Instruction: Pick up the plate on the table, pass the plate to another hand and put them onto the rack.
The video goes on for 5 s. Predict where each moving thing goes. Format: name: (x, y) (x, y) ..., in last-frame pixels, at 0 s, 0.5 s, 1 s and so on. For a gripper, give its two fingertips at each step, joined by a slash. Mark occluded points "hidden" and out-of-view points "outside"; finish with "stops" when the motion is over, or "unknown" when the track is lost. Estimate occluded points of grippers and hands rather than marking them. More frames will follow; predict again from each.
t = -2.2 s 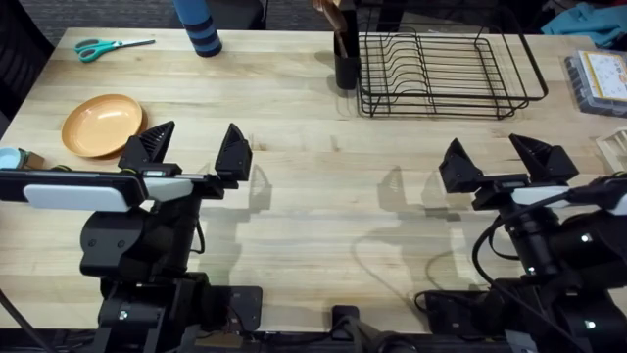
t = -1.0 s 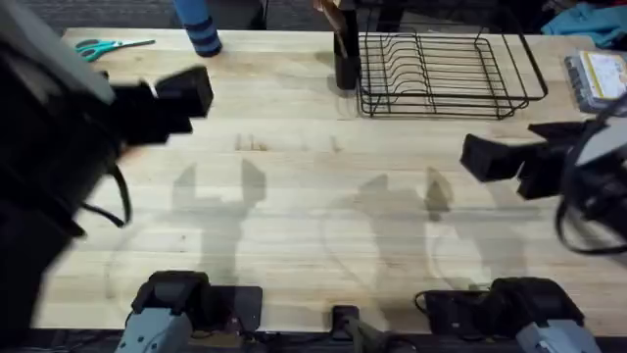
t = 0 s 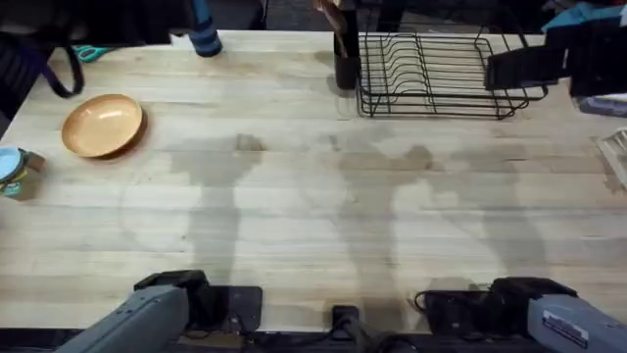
orange plate: (102, 126) (102, 126) (102, 126) (102, 126) (102, 126) (128, 116) (154, 106) (190, 95) (242, 84) (293, 72) (325, 65)
robot's left gripper: (98, 26)/(172, 22) outside/(48, 68) (22, 168)/(58, 124) (42, 167)/(73, 127) (76, 174)/(100, 143) (84, 153)/(85, 152) (121, 128)/(121, 128) (132, 69)/(132, 69) (209, 45)/(209, 45) (264, 49)/(264, 49) (277, 52)/(277, 52)
robot's right gripper: (491, 71)/(554, 66) (491, 74)/(554, 69) (491, 74)/(553, 69) (491, 74)/(554, 69) (491, 74)/(554, 69) (491, 74)/(553, 69) (491, 74)/(554, 69) (491, 74)/(554, 69) (490, 76)/(552, 76) (470, 58)/(517, 74) (391, 38)/(429, 57)

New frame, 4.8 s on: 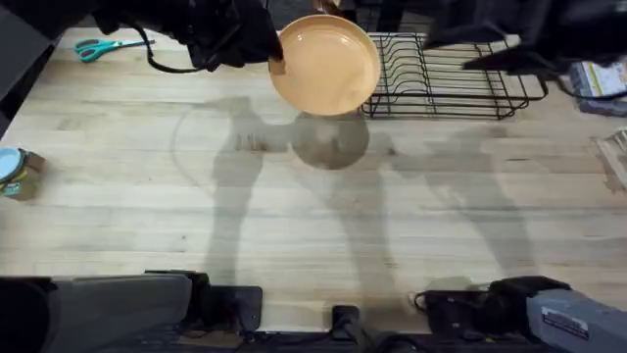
orange plate: (324, 65) (326, 66) (326, 67) (326, 68) (331, 80) (393, 60) (453, 23) (442, 39) (432, 55) (421, 71) (421, 71)
robot's left gripper: (275, 51)/(275, 51) (278, 52)/(278, 52) (278, 52)/(278, 52) (276, 53)/(280, 51) (260, 68)/(299, 34) (256, 63)/(294, 28) (256, 65)/(294, 30) (256, 67)/(294, 33) (256, 71)/(294, 36) stops
robot's right gripper: (428, 35)/(467, 56) (361, 55)/(397, 71) (365, 60)/(384, 69) (374, 61)/(375, 61) (377, 61)/(377, 61) (440, 39)/(440, 39) outside outside outside (436, 34)/(436, 34) (423, 66)/(442, 20)

